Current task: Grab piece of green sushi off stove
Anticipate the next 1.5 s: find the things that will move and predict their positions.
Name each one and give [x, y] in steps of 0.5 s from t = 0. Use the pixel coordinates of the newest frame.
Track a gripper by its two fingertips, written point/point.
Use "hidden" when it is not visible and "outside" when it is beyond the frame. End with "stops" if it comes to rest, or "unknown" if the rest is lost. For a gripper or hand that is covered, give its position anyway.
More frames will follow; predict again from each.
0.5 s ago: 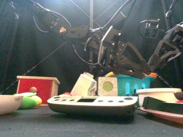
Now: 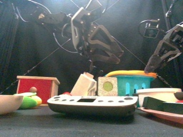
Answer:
robot's left gripper: [122, 63]/[126, 53] [105, 71]/[105, 60] [103, 85]/[103, 78] [106, 84]/[107, 78]

